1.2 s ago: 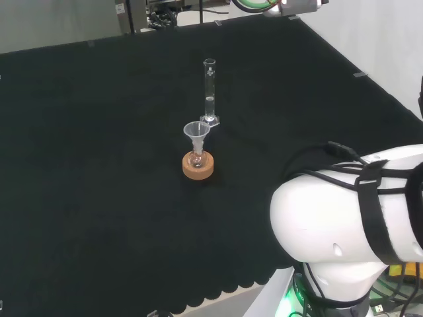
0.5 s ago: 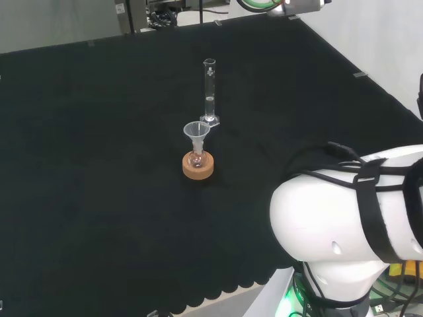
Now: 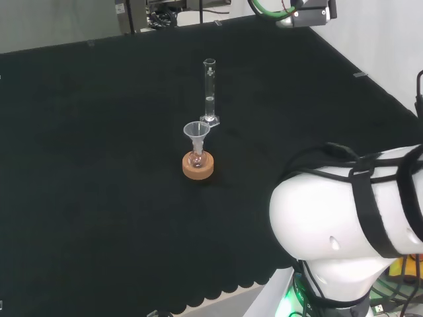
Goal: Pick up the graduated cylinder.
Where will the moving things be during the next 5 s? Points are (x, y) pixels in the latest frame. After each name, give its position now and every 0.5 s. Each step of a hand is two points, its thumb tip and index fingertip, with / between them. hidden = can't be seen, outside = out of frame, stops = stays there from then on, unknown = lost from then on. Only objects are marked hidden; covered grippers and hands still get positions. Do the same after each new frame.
black and white robot hand: outside (232, 4)/(242, 0) (235, 21)/(243, 3) (239, 31)/(247, 10) (233, 25)/(242, 6) (220, 57)/(228, 34) (218, 75)/(223, 51) (216, 85)/(217, 61) (213, 89)/(211, 64) (210, 92)/(207, 65) (207, 94)/(203, 66)

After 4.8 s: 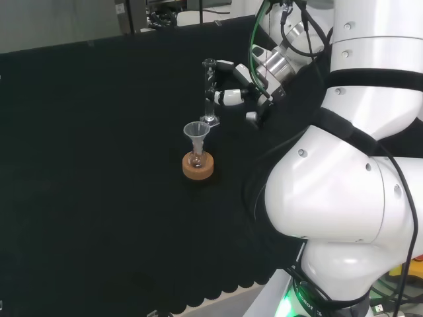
glass graduated cylinder: (210, 94) (210, 94) (210, 94) (210, 94) (210, 94) (210, 94) (210, 94) (210, 94) (211, 94) (214, 90) (219, 88)
black and white robot hand: (208, 93)/(204, 65) (206, 94)/(202, 68) (205, 95)/(202, 71) (204, 96)/(201, 73) (204, 95)/(200, 73) (204, 95)/(200, 74) (204, 95)/(200, 75) (204, 94)/(201, 77) (205, 93)/(202, 81) (206, 91)/(204, 81) (209, 89)/(208, 80)

